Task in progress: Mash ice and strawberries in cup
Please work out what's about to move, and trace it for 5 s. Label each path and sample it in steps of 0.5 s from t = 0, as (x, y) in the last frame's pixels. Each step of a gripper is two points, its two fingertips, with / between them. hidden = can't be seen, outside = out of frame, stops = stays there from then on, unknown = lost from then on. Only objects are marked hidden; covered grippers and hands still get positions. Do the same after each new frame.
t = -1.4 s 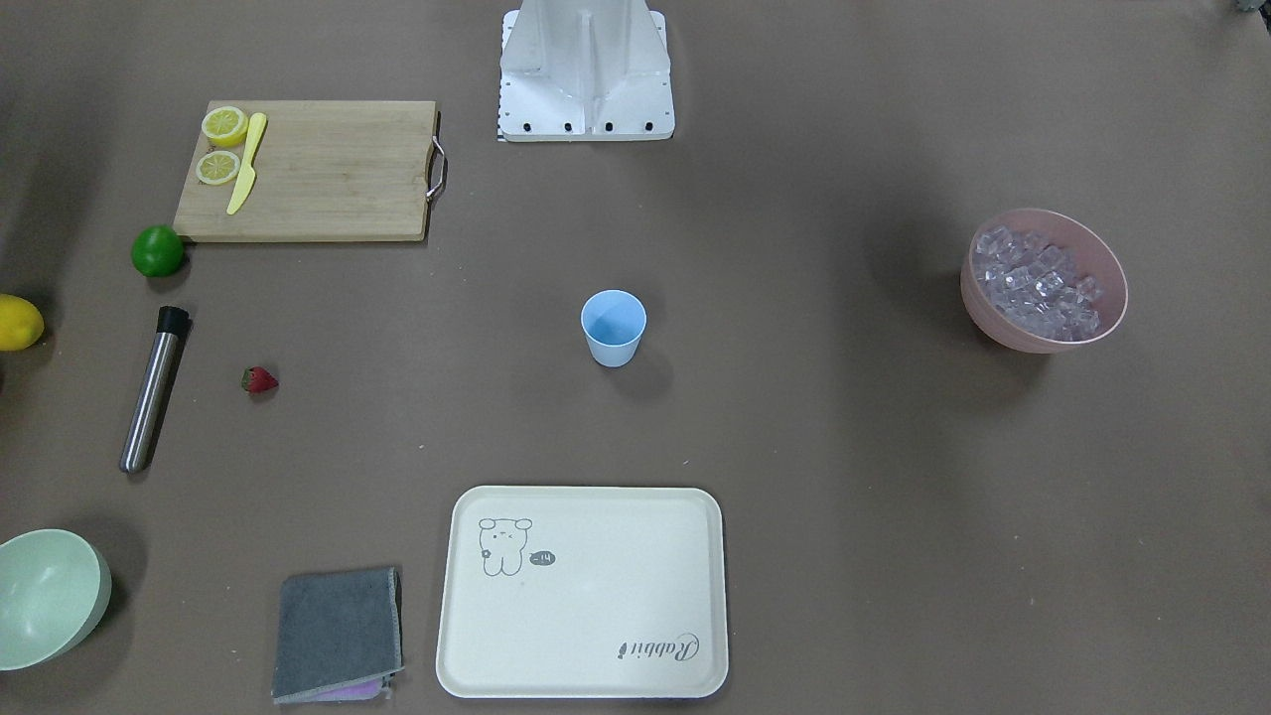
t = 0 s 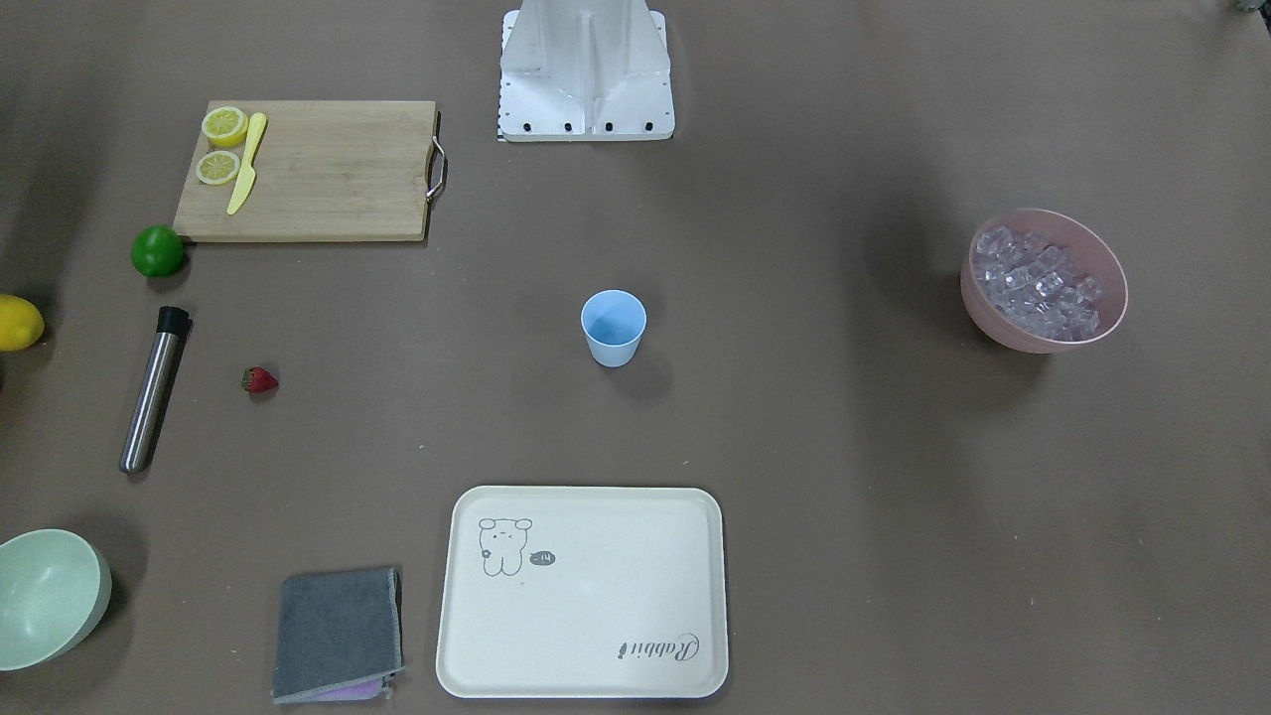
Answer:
robot's left gripper: outside outside outside outside outside outside outside outside outside outside/(1219, 322) (1170, 288)/(1106, 296)

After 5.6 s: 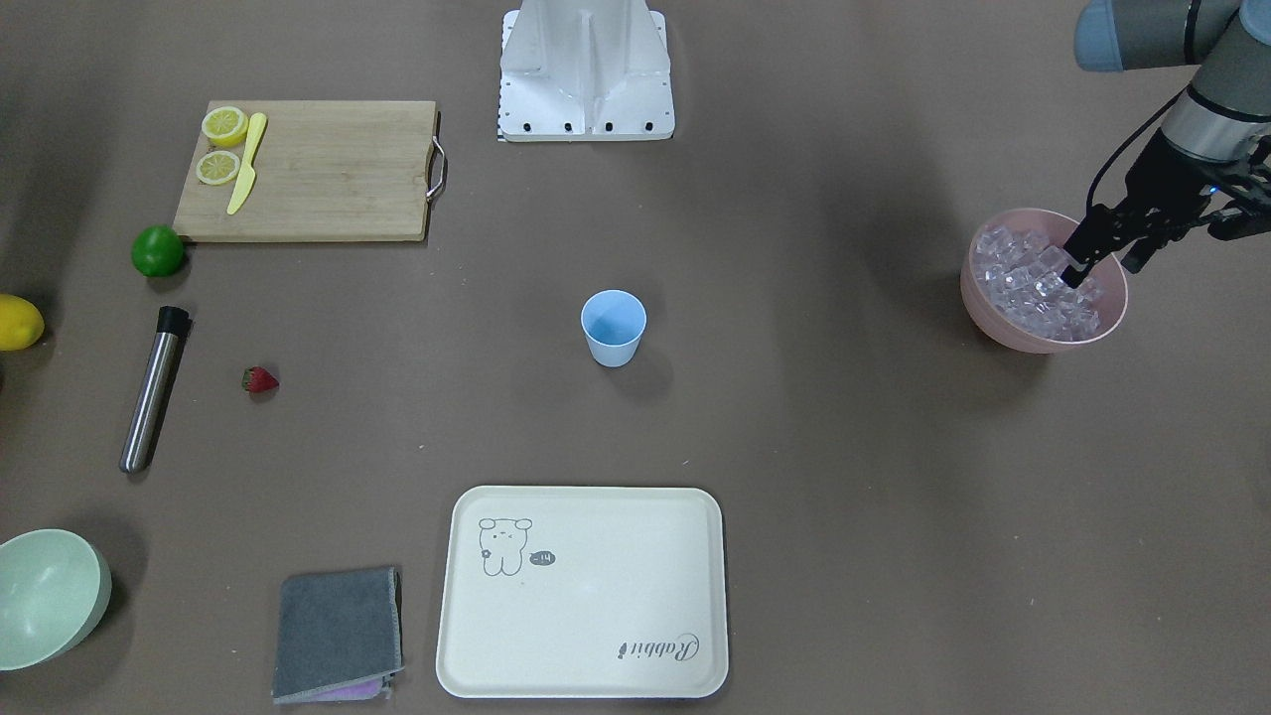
robot's left gripper: (1127, 271)/(1070, 284) (1108, 265)/(1054, 279) (1089, 268)/(1040, 280) (1085, 276)/(1045, 286) (1084, 280)/(1045, 290) (1077, 281)/(1040, 290) (1069, 280)/(1033, 289) (1069, 286)/(1035, 293) (1065, 289)/(1039, 294) (1063, 288)/(1043, 291) (1094, 281)/(1075, 284)

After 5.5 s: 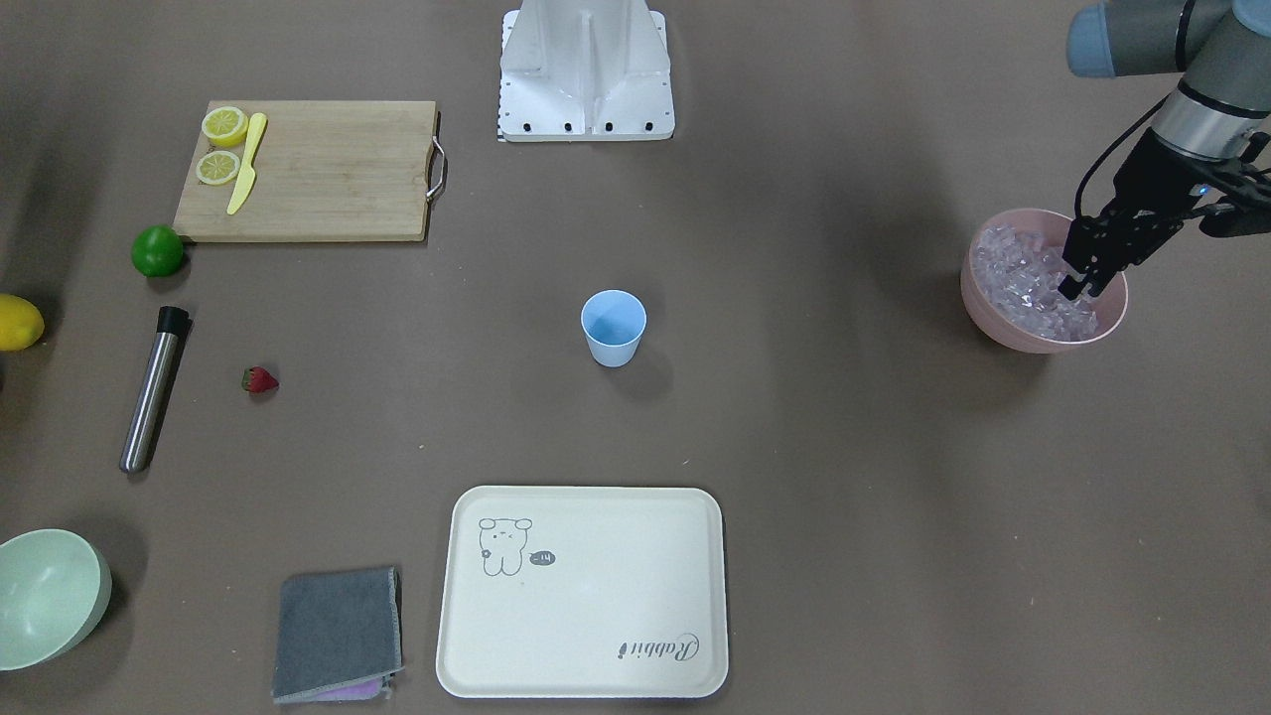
clear ice cube: (1082, 296) (983, 325) (811, 340) (698, 338) (670, 326) (642, 315) (626, 317) (618, 331) stops
robot's left gripper: (1085, 295)/(1064, 297) (965, 336)/(943, 337) (773, 350)/(748, 351) (690, 343)/(664, 343) (654, 322)/(630, 320) (639, 315)/(614, 313) (637, 317)/(613, 315) (631, 312)/(591, 308) (654, 305)/(582, 298) (777, 303)/(699, 305) (924, 321)/(850, 337)

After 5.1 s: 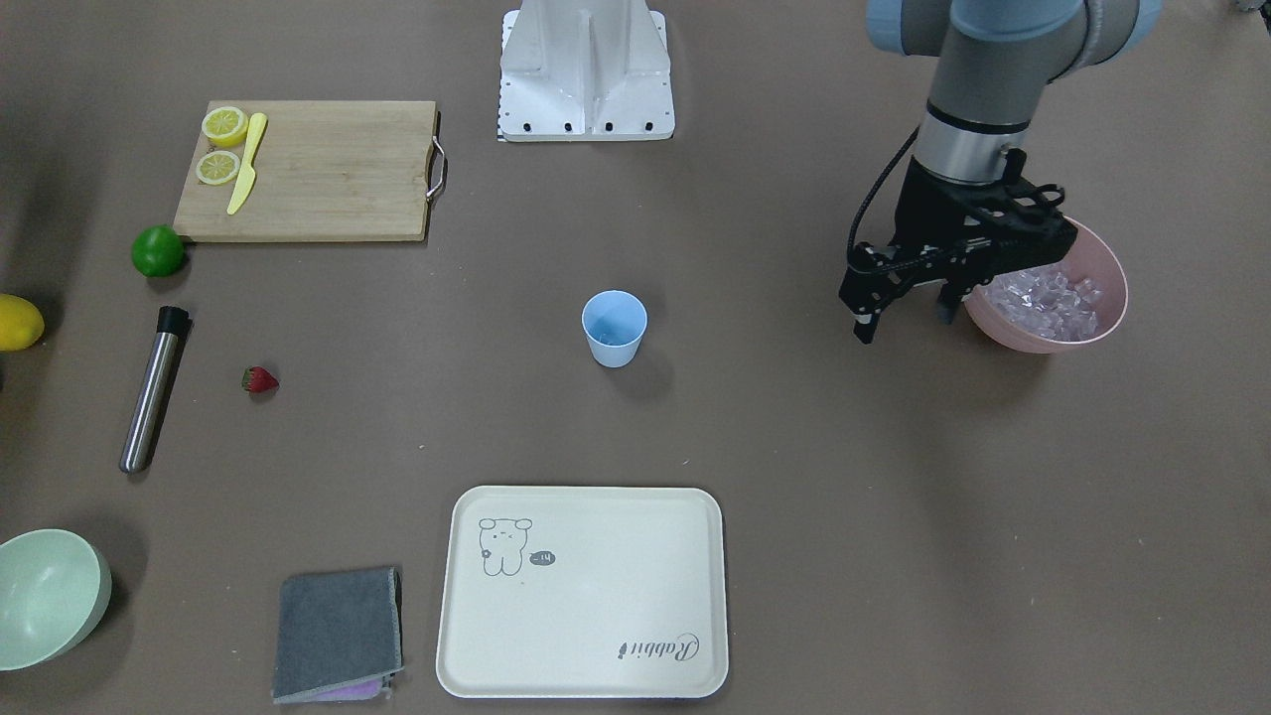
robot's left gripper: (937, 321)/(863, 337) (1009, 293)/(929, 308) (1059, 276)/(985, 289) (1085, 258)/(1020, 278) (1090, 248)/(1036, 275) (1065, 248)/(1014, 273) (1041, 246)/(992, 272) (1042, 241)/(994, 267) (1036, 243)/(998, 264) (1029, 238)/(988, 260) (1020, 235)/(979, 257)

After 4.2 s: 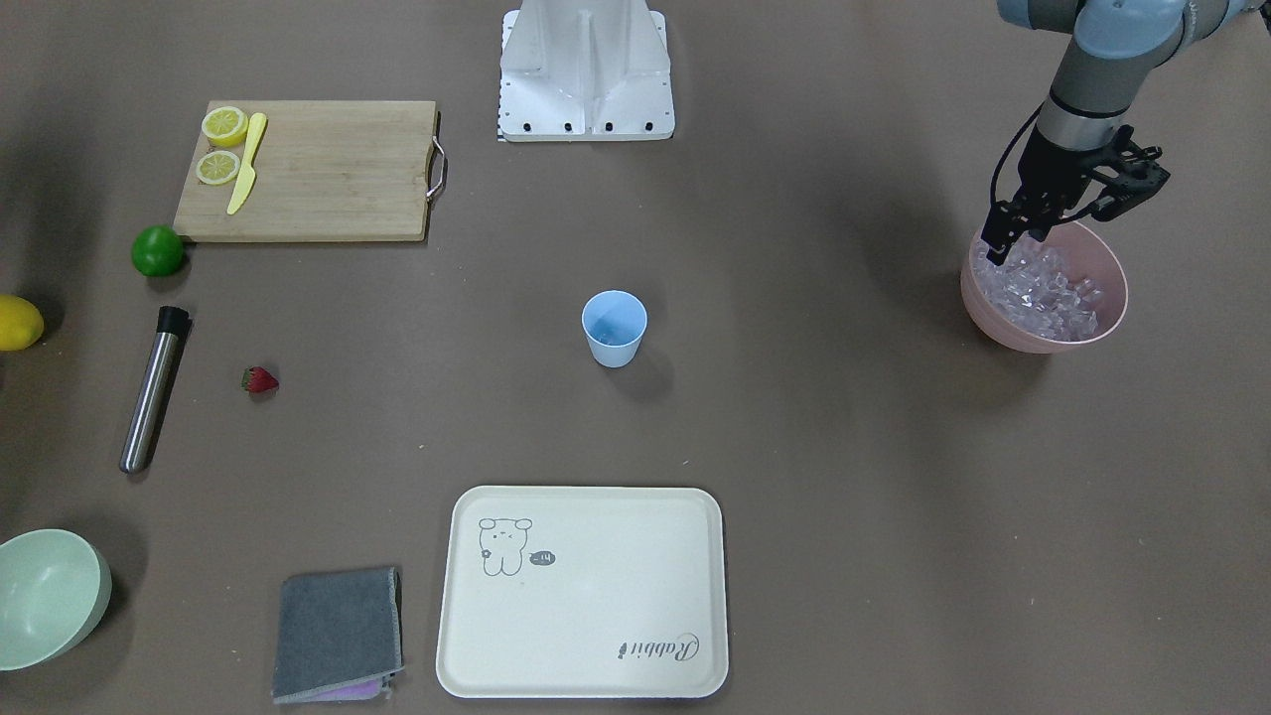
clear ice cube: (995, 244) (995, 244) (995, 244) (993, 246) (997, 252) (990, 275) (975, 307) (869, 323) (727, 332) (670, 333) (633, 332)
robot's left gripper: (1034, 240)/(995, 262) (1023, 236)/(982, 258) (1015, 234)/(974, 255) (1004, 237)/(975, 253) (1007, 246)/(995, 253) (1046, 254)/(1033, 261) (1034, 288)/(1021, 293) (837, 339)/(823, 342) (692, 322)/(677, 323) (651, 317)/(635, 318) (634, 307)/(619, 308)

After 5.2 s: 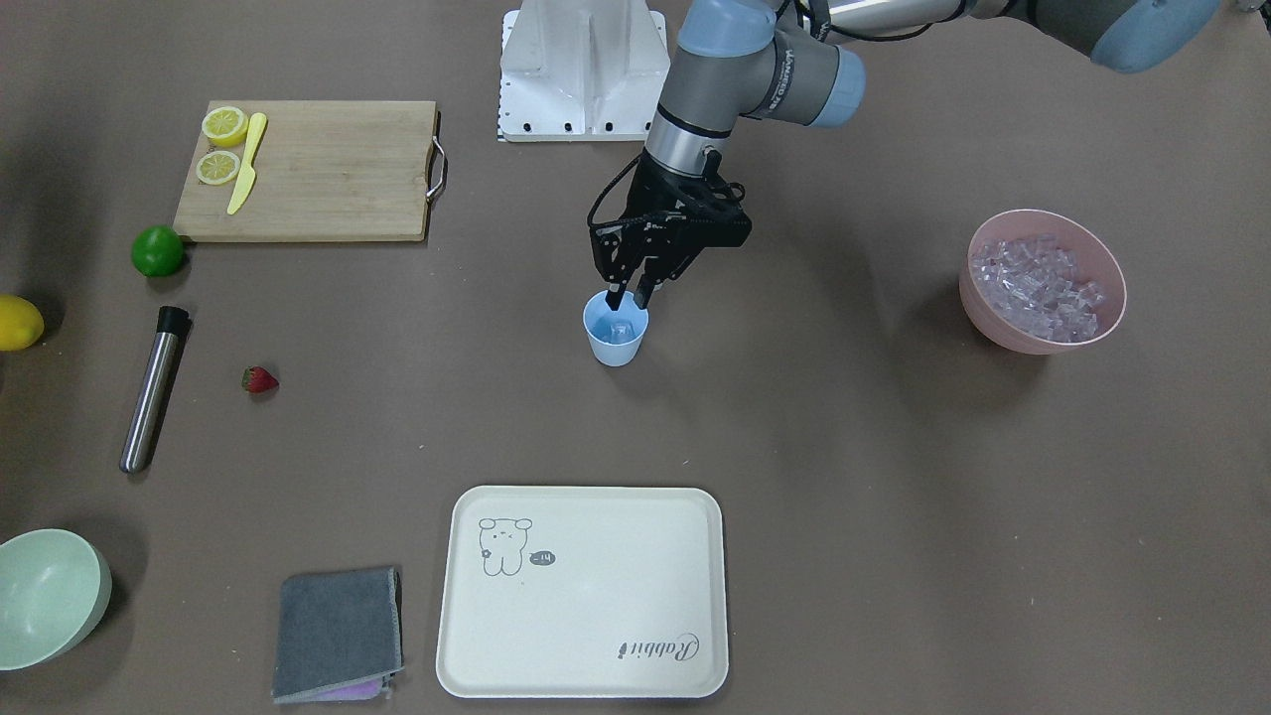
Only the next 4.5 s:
robot's left gripper: (635, 307)/(616, 307) (680, 305)/(616, 307) (861, 309)/(788, 314) (1042, 285)/(968, 291) (1098, 271)/(1025, 273) (1089, 287)/(1027, 288) (1076, 289)/(1023, 289) (1061, 298)/(1012, 298) stops

